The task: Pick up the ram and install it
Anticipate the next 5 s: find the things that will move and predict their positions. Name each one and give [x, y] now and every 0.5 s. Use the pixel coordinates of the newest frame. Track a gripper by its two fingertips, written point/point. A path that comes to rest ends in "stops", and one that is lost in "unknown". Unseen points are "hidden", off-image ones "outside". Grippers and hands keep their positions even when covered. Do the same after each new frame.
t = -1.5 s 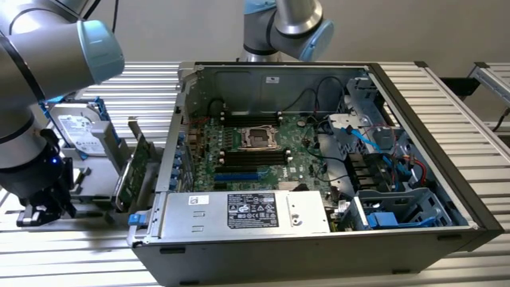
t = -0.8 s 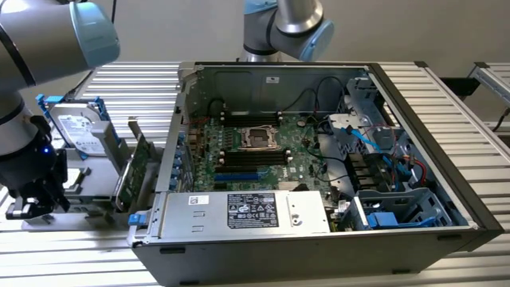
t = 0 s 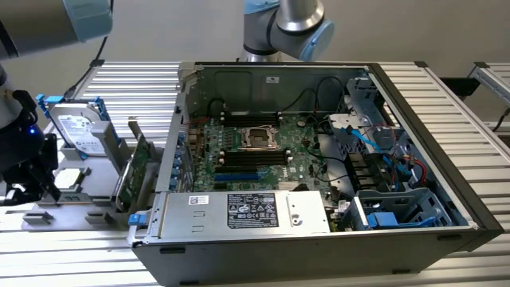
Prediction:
green RAM stick: [43, 199] [47, 190] [51, 182] [54, 173] [59, 166] [66, 161] [74, 154] [83, 146] [94, 137] [105, 131] [120, 127]
gripper: [52, 197]/[51, 199] [51, 189]/[50, 191] [55, 181]/[53, 183] [60, 171]/[58, 173] [65, 164]/[64, 166] [73, 159]/[72, 161] [83, 152]/[82, 154] [93, 144]/[92, 146] [102, 135]/[101, 137] [113, 128]/[113, 130] [130, 126]/[129, 128]

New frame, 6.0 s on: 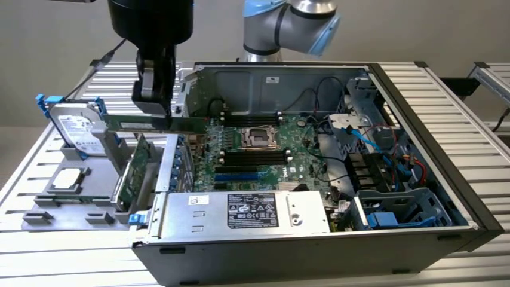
green RAM stick: [155, 124] [169, 121] [183, 118] [198, 114] [212, 111] [224, 109] [233, 106] [240, 103] [246, 101] [250, 100] [254, 99]
gripper: [165, 123]/[164, 125] [179, 120]/[178, 122] [192, 118]/[191, 119] [207, 114]/[207, 116] [221, 110]/[221, 112] [230, 108]/[230, 109] [239, 105]/[240, 107] [247, 102]/[247, 103] [253, 98]/[253, 99] [258, 96]/[258, 97] [261, 96]/[261, 97]

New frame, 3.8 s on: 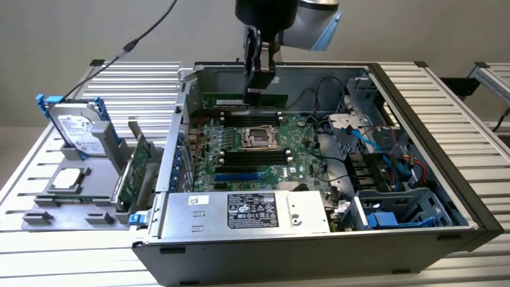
green RAM stick: [245, 101] [248, 100] [252, 99] [256, 99] [259, 99] [260, 100] [260, 102] stops
gripper: [251, 99]/[251, 101] [257, 96]/[257, 97] [259, 96]/[259, 97] [262, 96]/[262, 97] [264, 97]/[264, 98] [264, 99]/[264, 100] [264, 101]/[264, 102] [264, 103]/[264, 105] stops

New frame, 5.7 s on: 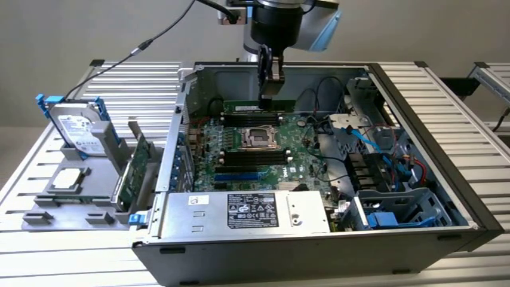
green RAM stick: [259, 106] [258, 110] [257, 114] [257, 117] [257, 118] [257, 120] [257, 125] [257, 129] [257, 134] [257, 138] [257, 141]
gripper: [263, 106]/[263, 107] [262, 109]/[262, 110] [262, 113]/[262, 114] [261, 116]/[261, 117] [261, 116]/[261, 117] [261, 119]/[262, 120] [261, 125]/[262, 126] [261, 130]/[262, 131] [261, 134]/[261, 135] [261, 137]/[261, 138] [261, 140]/[261, 141]

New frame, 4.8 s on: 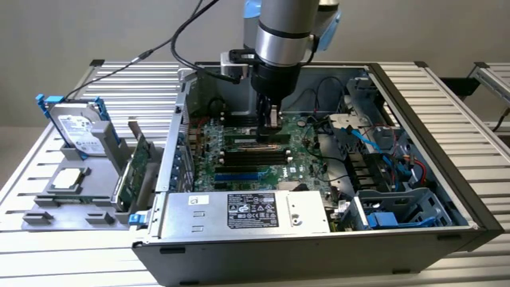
green RAM stick: [257, 140] [257, 142] [257, 146] [257, 148] [257, 149] [257, 149] stops
gripper: [261, 139]/[261, 140] [260, 142]/[261, 143] [260, 145]/[261, 146] [260, 147]/[260, 148] [260, 147]/[260, 149] [260, 148]/[260, 149] stops

